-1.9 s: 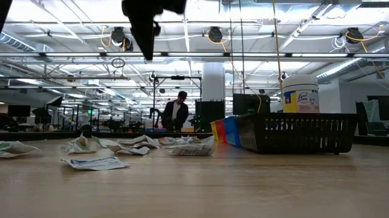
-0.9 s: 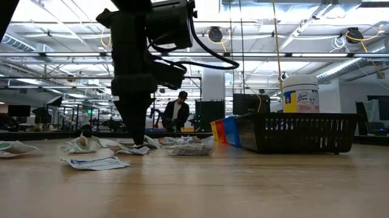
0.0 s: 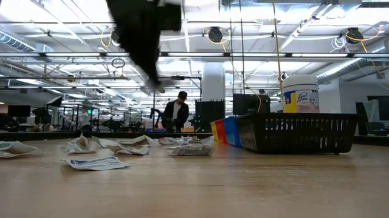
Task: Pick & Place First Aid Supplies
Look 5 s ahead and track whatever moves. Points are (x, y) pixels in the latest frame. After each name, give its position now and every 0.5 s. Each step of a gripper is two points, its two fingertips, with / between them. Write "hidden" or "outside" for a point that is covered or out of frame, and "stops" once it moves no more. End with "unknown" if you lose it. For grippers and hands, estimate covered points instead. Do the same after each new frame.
small white first aid packet: (156, 85) (184, 7) hidden hidden hidden hidden (256, 26) (253, 79) (251, 114) hidden hidden
robot's left gripper: (163, 79)/(163, 79) (184, 5)/(184, 5) outside outside outside outside outside outside outside outside (146, 20)/outside
robot's right gripper: outside outside outside outside outside outside (251, 14)/(251, 14) (256, 81)/(256, 81) (262, 116)/(261, 116) (240, 93)/(237, 96) outside/(195, 9)

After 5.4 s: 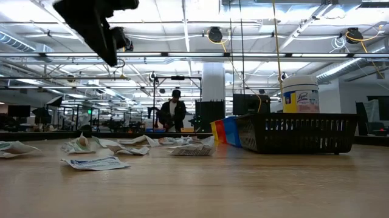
small white first aid packet: (132, 150) (132, 150) (136, 151) (140, 152) (170, 42) (174, 2) hidden hidden (238, 46) hidden hidden
robot's left gripper: (116, 68)/(105, 56) (115, 131)/(105, 132) (124, 156)/(114, 162) (120, 157)/(120, 157) (166, 44)/(166, 44) outside outside outside outside outside outside
robot's right gripper: outside outside outside outside outside outside outside outside (226, 27)/(226, 28) (243, 78)/(243, 78) (258, 111)/(258, 111)

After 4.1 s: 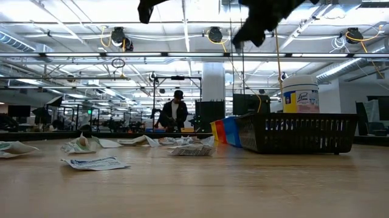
flat white and blue packet: (95, 163) (95, 163) (95, 163) (95, 163) (95, 163) (95, 163) (95, 163) (92, 164) (95, 159) (113, 164) (117, 165)
robot's left gripper: outside outside outside (185, 2)/outside outside (124, 41)/(111, 21) (102, 129)/(85, 120) (96, 186)/(84, 191) (93, 171)/(93, 171) (131, 27)/(131, 27) (112, 12)/(108, 5)
robot's right gripper: (234, 42)/(234, 42) (248, 87)/(248, 87) (259, 112)/(259, 112) (239, 78)/(237, 84) (233, 20)/(228, 35) outside/(225, 14) outside/(225, 11) outside/(225, 7) outside outside outside

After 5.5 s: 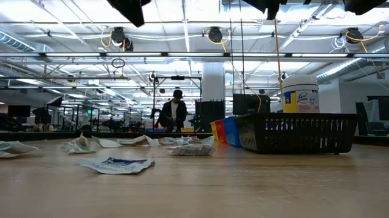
flat white and blue packet: (117, 165) (117, 165) (119, 165) (132, 152) (186, 44) (198, 15) (195, 12) (196, 11) (199, 13) (221, 36) (251, 68)
robot's left gripper: (141, 25)/(128, 6) (133, 118)/(120, 115) (130, 172)/(113, 184) (135, 162)/(135, 162) (198, 24)/(198, 24) (193, 14)/(193, 14) (193, 13)/(193, 13) (200, 12)/(200, 12) (200, 12)/(200, 12) (200, 19)/(200, 8) (200, 19)/(200, 5)
robot's right gripper: outside outside outside outside outside outside/(234, 6) outside/(214, 11) outside/(199, 13) (196, 6)/(197, 7) (220, 37)/(220, 37) (243, 65)/(243, 65)

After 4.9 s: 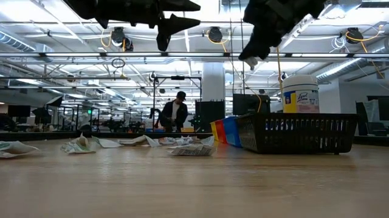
flat white and blue packet: (249, 60) (256, 98) hidden hidden hidden hidden hidden hidden hidden hidden hidden
robot's left gripper: (200, 20)/(199, 6) (200, 21)/(200, 7) (199, 21)/(200, 8) (198, 28)/(199, 15) (175, 56)/(175, 48) (177, 54)/(177, 43) (188, 118)/(189, 112) (186, 149)/(190, 150) (198, 118)/(202, 113) (199, 120)/(202, 120) (192, 142)/(193, 144)
robot's right gripper: (241, 58)/(241, 58) (253, 94)/(253, 94) (258, 102)/(255, 103) (232, 56)/(229, 65) (226, 38)/(226, 48) (232, 18)/(232, 28) (239, 5)/(238, 17) outside/(241, 10) outside/(241, 11) stops

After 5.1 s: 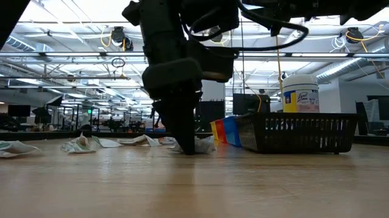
crinkled white printed packet: (192, 146) (210, 115) (228, 84) (188, 38) (187, 10) (191, 3) (193, 2) (195, 6) (211, 26) (243, 52) (253, 91)
robot's left gripper: (193, 148)/(194, 151) (192, 152)/(192, 152) (228, 82)/(228, 82) (185, 34)/(185, 34) (189, 10)/(189, 10) (193, 2)/(193, 2) (194, 1)/(194, 1) (193, 4)/(193, 4) (193, 13)/(192, 4) (192, 22)/(191, 5) (191, 25)/(191, 9)
robot's right gripper: (242, 3)/(241, 14) (242, 3)/(241, 14) (242, 2)/(241, 14) (224, 0)/(225, 12) outside/(202, 7) outside/(199, 5) outside/(195, 6) outside/(195, 0) (210, 24)/(210, 24) (239, 44)/(239, 44) (252, 87)/(252, 87)

